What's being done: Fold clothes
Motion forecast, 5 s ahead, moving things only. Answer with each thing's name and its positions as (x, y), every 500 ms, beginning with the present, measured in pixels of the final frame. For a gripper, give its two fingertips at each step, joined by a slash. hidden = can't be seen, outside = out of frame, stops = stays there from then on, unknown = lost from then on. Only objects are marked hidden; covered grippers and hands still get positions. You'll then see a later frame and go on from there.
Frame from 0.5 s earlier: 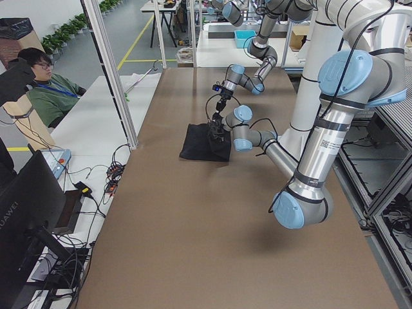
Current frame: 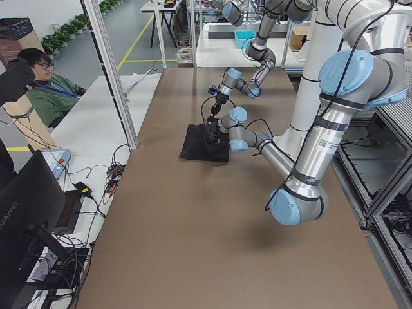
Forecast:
left gripper: (212, 141)/(209, 138) (210, 142)/(208, 139) (208, 143)/(206, 141) (208, 146)/(206, 143) (207, 148)/(205, 145) (206, 151)/(203, 148) (204, 153)/(202, 151) (203, 155)/(200, 153) (201, 156)/(199, 154) stops
right gripper: (210, 118)/(212, 118) (208, 117)/(211, 118) (206, 116)/(209, 117) (207, 118)/(210, 119) (209, 120)/(211, 121) (207, 125)/(210, 125) (205, 129)/(208, 130) stops

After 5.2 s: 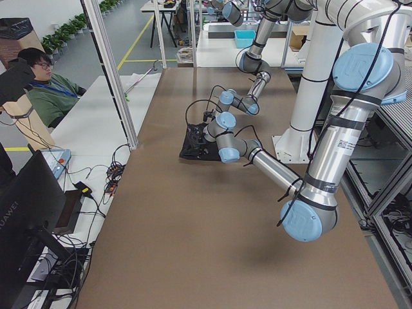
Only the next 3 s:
left gripper: (200, 157)/(197, 155) (199, 156)/(196, 154) (198, 155)/(196, 153) (198, 153)/(195, 151) (188, 173)/(185, 171) (177, 195)/(174, 193) (166, 216)/(163, 214)
right gripper: (205, 131)/(208, 132) (196, 129)/(199, 130) (187, 127)/(190, 127) (178, 124)/(180, 125) (184, 104)/(187, 104) (192, 82)/(194, 82) (199, 61)/(202, 60)

